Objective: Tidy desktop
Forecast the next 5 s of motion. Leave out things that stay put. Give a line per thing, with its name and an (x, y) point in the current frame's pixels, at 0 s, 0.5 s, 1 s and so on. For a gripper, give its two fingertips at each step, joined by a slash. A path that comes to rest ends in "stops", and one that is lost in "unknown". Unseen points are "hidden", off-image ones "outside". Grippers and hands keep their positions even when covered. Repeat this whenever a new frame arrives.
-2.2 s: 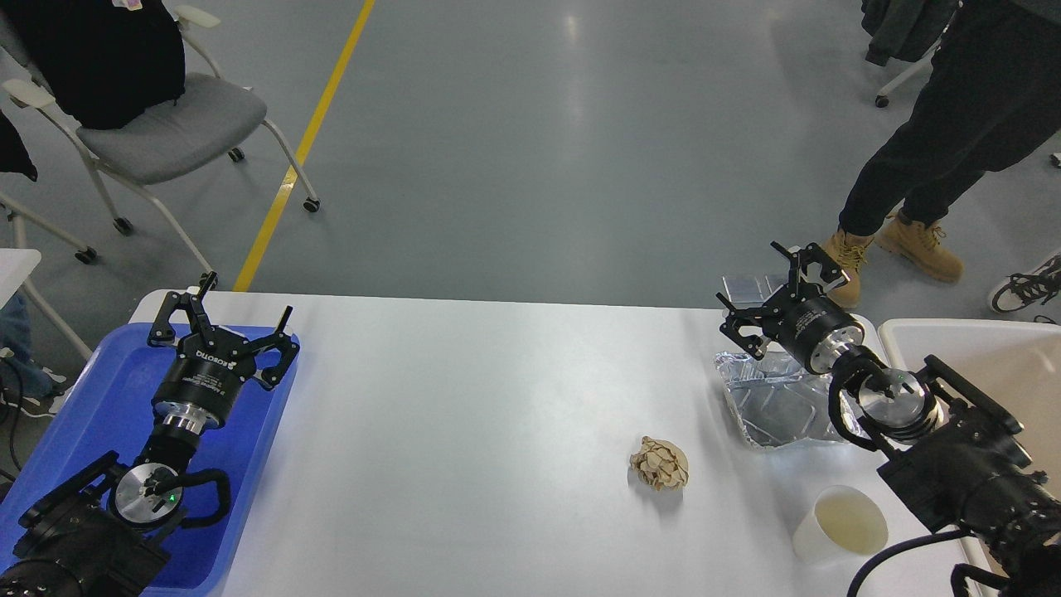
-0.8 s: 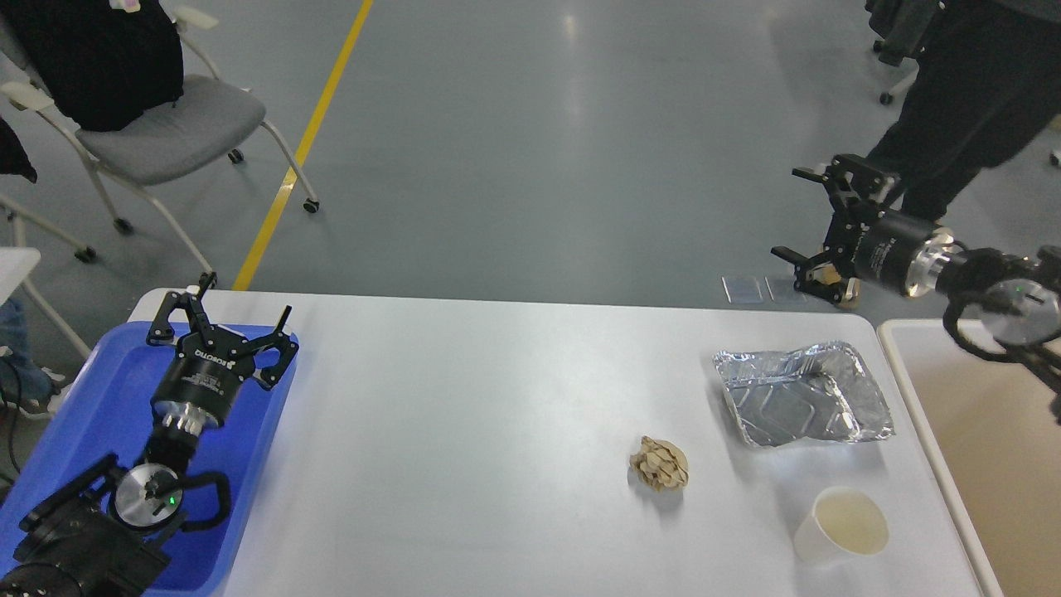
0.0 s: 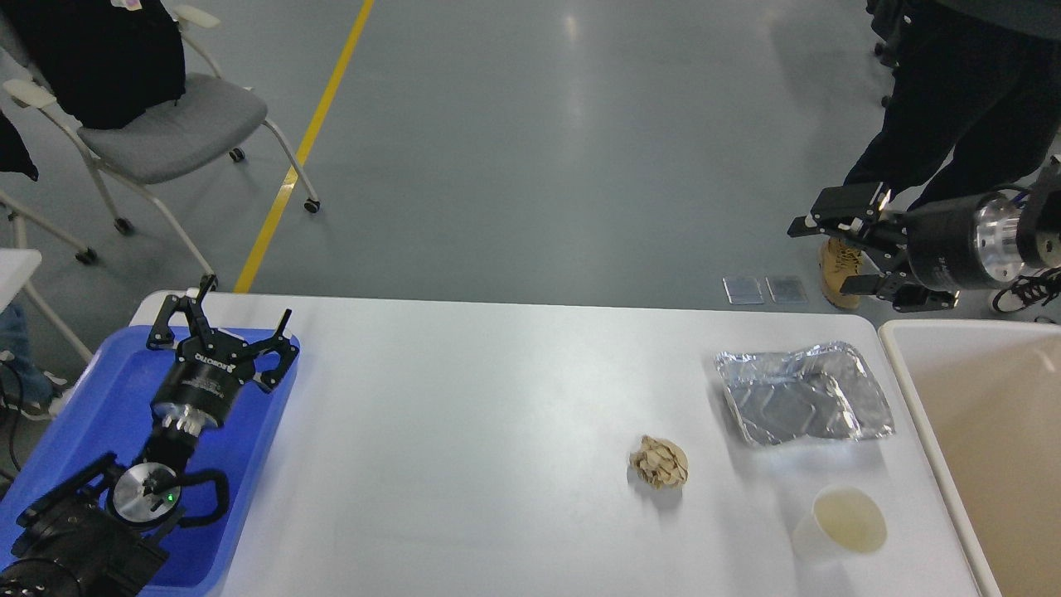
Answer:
white paper cup: (841, 526) (841, 526) (841, 526) (841, 526) (841, 526) (841, 526) (841, 526) (842, 526) (847, 527) (860, 528) (870, 524)
robot's right gripper: (791, 217)/(838, 269) (801, 280)/(879, 298) (799, 324)/(890, 315) (820, 334)/(913, 319) (916, 388)/(1012, 388) (904, 453)/(988, 459) (879, 494)/(956, 501) (870, 509)/(944, 514) (866, 512)/(922, 513) (869, 511)/(901, 511) (886, 513)/(886, 513)

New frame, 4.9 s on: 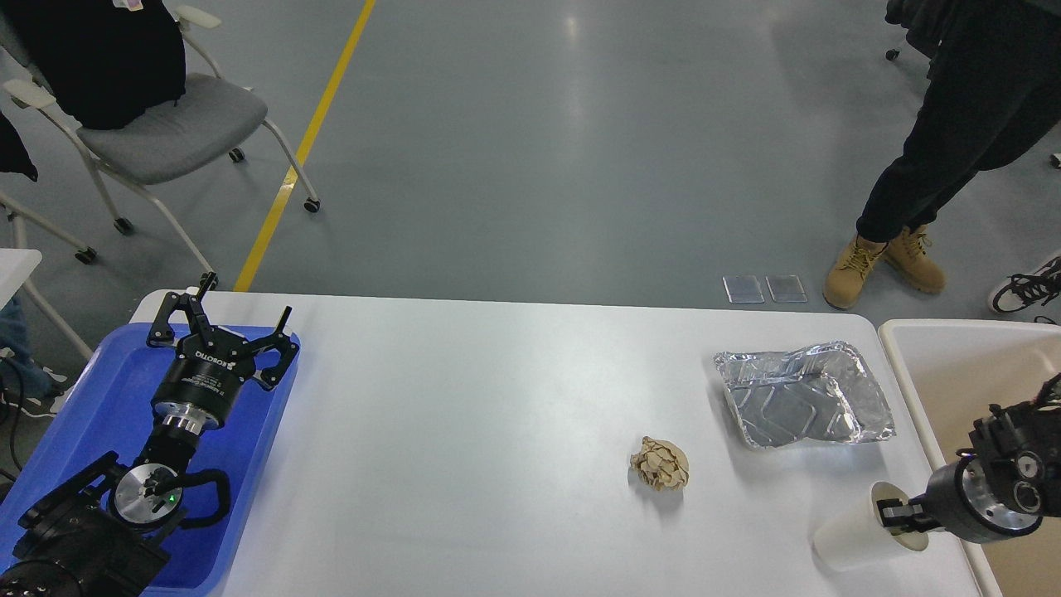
white paper cup: (869, 527) (872, 516) (914, 457) (974, 372) hidden hidden (1058, 312) (1043, 413) hidden hidden hidden
robot's right gripper: (884, 513)/(884, 513) (889, 501)/(889, 501) (933, 427)/(933, 427) (986, 357)/(986, 357) outside outside outside outside outside outside outside

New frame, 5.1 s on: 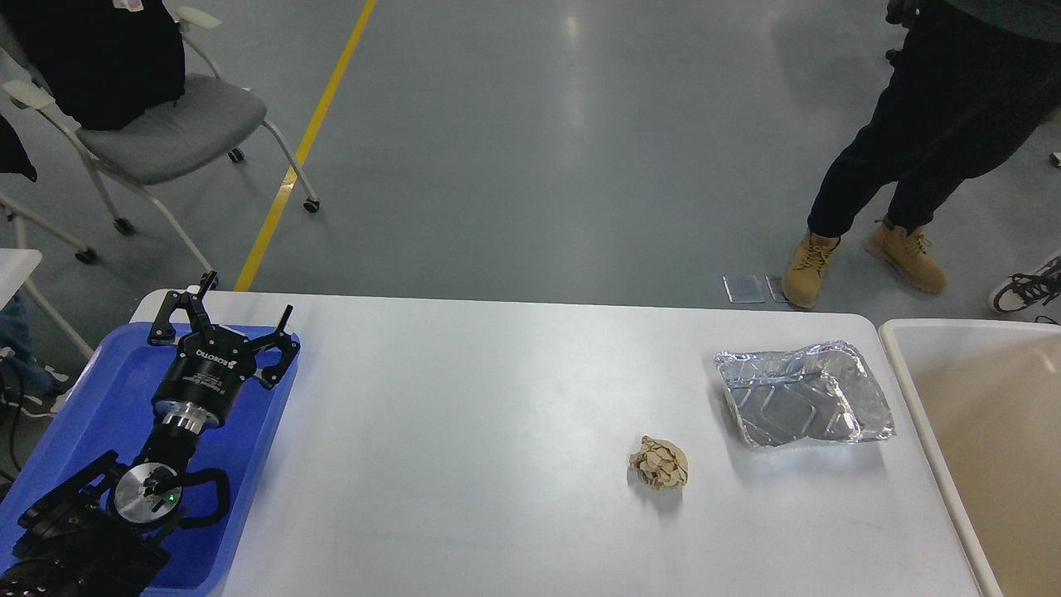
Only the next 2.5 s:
robot's right gripper: outside (1016, 217)/(1043, 281) (934, 175)/(985, 227) (822, 189)/(888, 225) (696, 251)/(775, 264) (682, 331)/(766, 328)

